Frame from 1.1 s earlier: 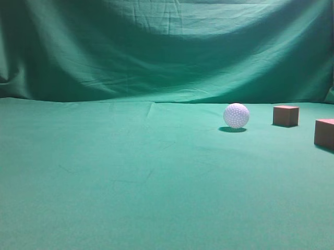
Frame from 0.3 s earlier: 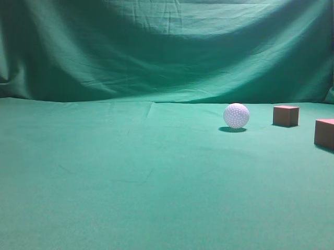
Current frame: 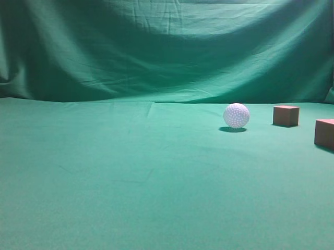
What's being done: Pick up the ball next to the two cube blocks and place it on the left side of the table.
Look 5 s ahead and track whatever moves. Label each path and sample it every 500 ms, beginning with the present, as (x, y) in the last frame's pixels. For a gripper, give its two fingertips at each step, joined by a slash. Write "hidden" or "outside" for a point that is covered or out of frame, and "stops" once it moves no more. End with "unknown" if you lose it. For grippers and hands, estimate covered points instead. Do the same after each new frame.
white dimpled ball: (236, 116) (236, 116) (236, 116) (236, 116) (236, 116) (239, 115) (168, 79) (96, 43) hidden hidden hidden
robot's right gripper: outside outside outside (261, 57)/(266, 57) (218, 104)/(247, 104) (221, 120)/(240, 119) (191, 80)/(206, 83) (27, 54)/(48, 59) outside outside outside/(32, 0)

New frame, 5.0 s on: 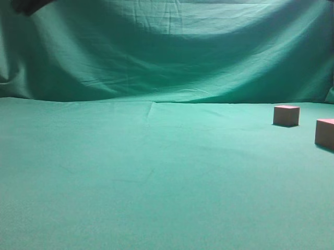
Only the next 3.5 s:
robot's right gripper: (20, 6)/(24, 7) outside outside stops

